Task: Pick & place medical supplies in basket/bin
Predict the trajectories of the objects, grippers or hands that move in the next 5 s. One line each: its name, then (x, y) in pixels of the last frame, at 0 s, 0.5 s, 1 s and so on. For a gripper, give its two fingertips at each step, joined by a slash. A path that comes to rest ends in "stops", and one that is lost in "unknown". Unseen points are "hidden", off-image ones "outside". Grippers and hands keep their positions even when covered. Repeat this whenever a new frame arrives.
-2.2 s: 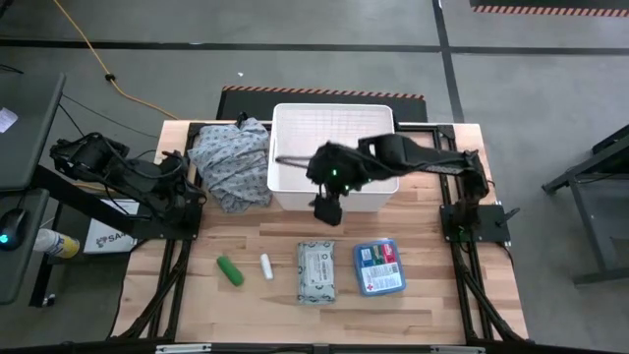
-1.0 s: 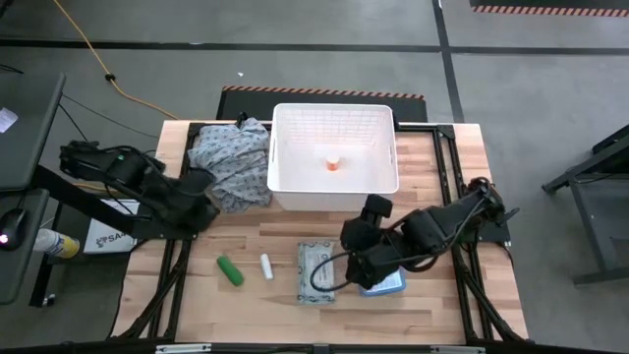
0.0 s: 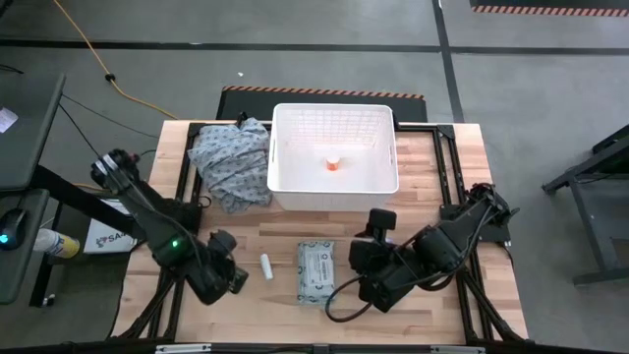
robot's left gripper: (232, 271)/(234, 273) (234, 272)/(236, 273) (234, 272)/(238, 274) (220, 282)/(238, 283) (220, 281)/(240, 279) (216, 274)/(236, 272) (218, 273)/(237, 270) (218, 272)/(237, 269) (223, 271)/(232, 269) (224, 267)/(231, 266) (230, 250)/(236, 249)
robot's right gripper: (353, 260)/(356, 236) (355, 267)/(359, 242) (355, 262)/(355, 238) (356, 263)/(355, 239) (358, 267)/(356, 242) (363, 277)/(361, 252) (363, 276)/(361, 251) (360, 271)/(359, 246) (357, 265)/(356, 240) (353, 254)/(353, 230) (353, 235)/(356, 210)

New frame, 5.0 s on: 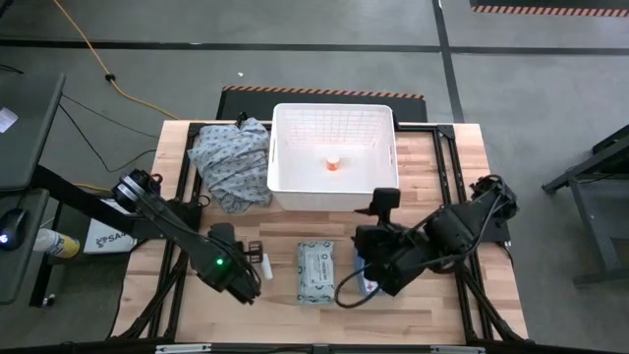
green bandage roll: hidden (256, 219) (264, 173) (265, 120) (281, 84) (303, 83) (322, 116) (322, 136) (321, 150) (323, 163) (327, 171)
robot's left gripper: (230, 250)/(236, 249) (259, 220)/(265, 221) (266, 169)/(272, 172) (266, 121)/(272, 125) (280, 81)/(286, 85) (305, 81)/(311, 84) (328, 113)/(332, 117) (323, 136)/(327, 139) (323, 145)/(327, 148) (324, 161)/(328, 165) (327, 172)/(331, 175)
robot's right gripper: (353, 235)/(356, 210) (352, 221)/(357, 197) (349, 211)/(358, 187) (347, 196)/(360, 175) (351, 164)/(364, 144) (386, 112)/(403, 94) (399, 101)/(417, 84) stops

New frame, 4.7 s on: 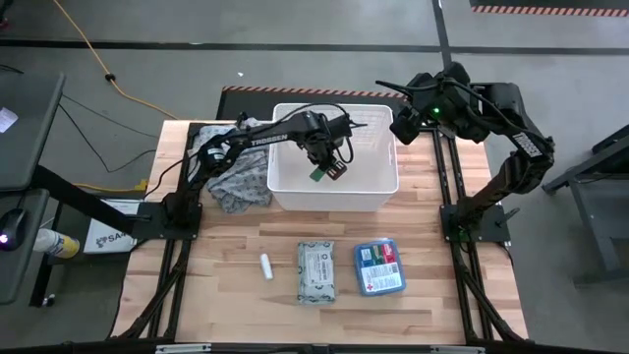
green bandage roll: (324, 168) (329, 173) (329, 173) (341, 187) (343, 190) stops
robot's left gripper: (324, 166)/(328, 170) (329, 172)/(333, 175) (328, 170)/(334, 176) (326, 168)/(336, 179) (321, 167)/(333, 179) (321, 156)/(333, 169) (313, 143)/(326, 157) (295, 151)/(307, 168) (286, 188)/(299, 205) (275, 227)/(291, 245) (253, 252)/(274, 262)
robot's right gripper: (397, 104)/(415, 86) (397, 105)/(414, 87) (395, 107)/(412, 89) (395, 108)/(412, 90) (395, 108)/(412, 90) (393, 111)/(409, 93) (393, 111)/(409, 93) (393, 111)/(409, 93) (390, 115)/(406, 98) (389, 117)/(405, 100) (387, 122)/(401, 105)

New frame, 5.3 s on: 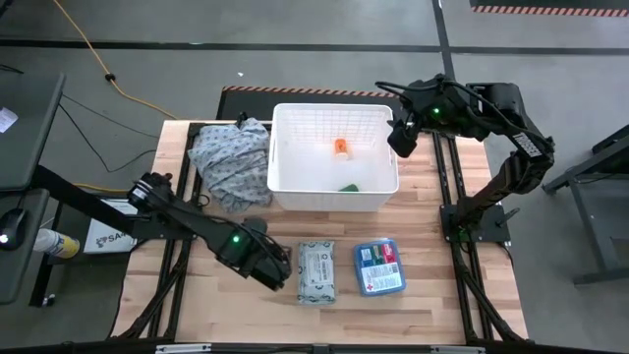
small white gauze roll: hidden hidden hidden hidden hidden hidden (266, 266) (267, 266) (270, 260) (283, 235) (296, 209)
robot's left gripper: (251, 253)/(274, 256) (254, 259)/(276, 258) (252, 263)/(273, 261) (254, 266)/(275, 263) (252, 267)/(272, 264) (255, 267)/(275, 265) (261, 269)/(271, 267) (265, 267)/(271, 266) (272, 263)/(277, 262) (292, 238)/(298, 238) (300, 216)/(306, 217)

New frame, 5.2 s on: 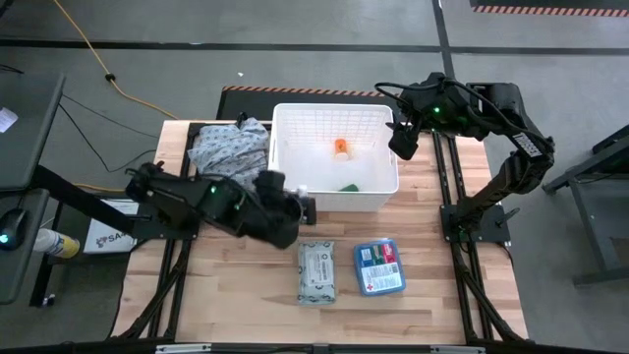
small white gauze roll: (301, 199) (305, 170) (314, 138) (313, 140) (311, 143) (310, 146) (310, 146) (312, 153) stops
robot's left gripper: (304, 198)/(310, 199) (309, 155)/(314, 155) (314, 130)/(320, 130) (311, 131)/(316, 131) (307, 138)/(313, 139) (308, 144)/(313, 145) (308, 144)/(313, 145) (308, 155)/(313, 156) stops

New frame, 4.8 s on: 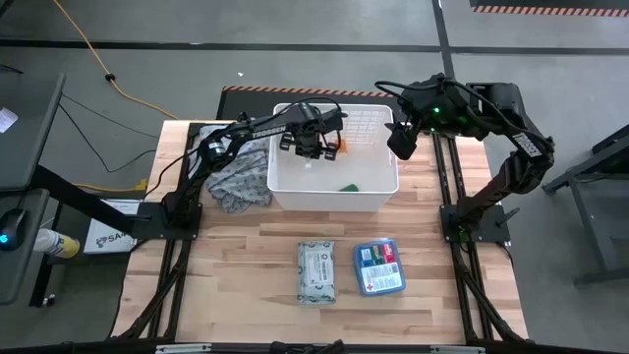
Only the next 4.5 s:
small white gauze roll: (311, 156) (311, 156) (309, 158) (297, 162) (288, 163) stops
robot's left gripper: (307, 156)/(312, 157) (308, 156)/(313, 157) (305, 155)/(316, 158) (304, 157)/(320, 161) (302, 159)/(319, 163) (303, 159)/(320, 164) (310, 156)/(326, 163) (316, 150)/(332, 156) (321, 139)/(338, 145) (323, 140)/(340, 147)

